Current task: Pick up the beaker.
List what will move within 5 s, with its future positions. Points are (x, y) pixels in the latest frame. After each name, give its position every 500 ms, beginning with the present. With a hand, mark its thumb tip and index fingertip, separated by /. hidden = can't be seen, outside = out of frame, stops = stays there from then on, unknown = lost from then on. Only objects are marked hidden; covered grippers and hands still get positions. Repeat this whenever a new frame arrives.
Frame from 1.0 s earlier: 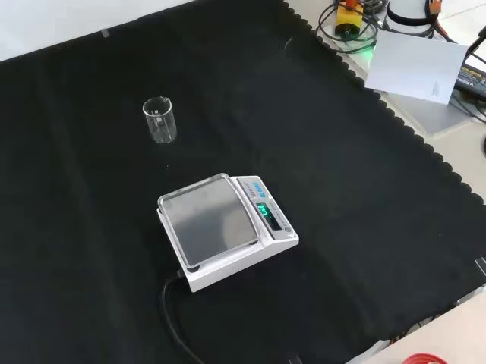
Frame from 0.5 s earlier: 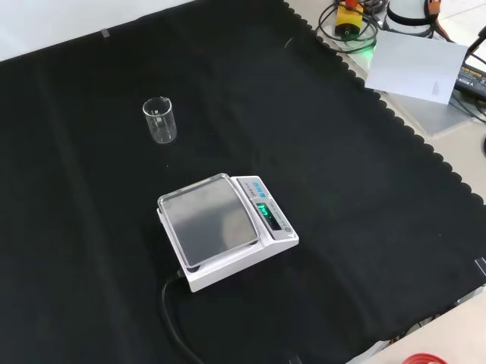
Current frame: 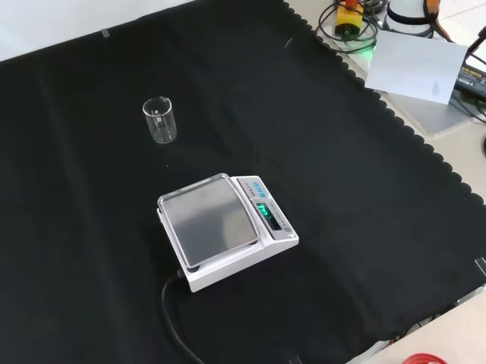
white robot hand: outside outside (221, 9)/(163, 0) (197, 20)/(138, 0) (186, 51)/(127, 30) (181, 87)/(120, 67) (177, 117)/(117, 100) (183, 128)/(126, 117) (184, 133)/(136, 125) (177, 132)/(143, 121) (173, 134)/(141, 121)

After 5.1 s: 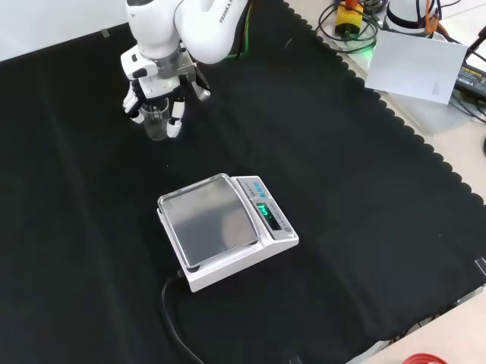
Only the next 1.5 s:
glass beaker: (156, 118) (154, 112) (156, 108) (170, 117)
white robot hand: (172, 135)/(141, 121) (169, 129)/(140, 115) (172, 125)/(141, 110) (188, 135)/(156, 119)

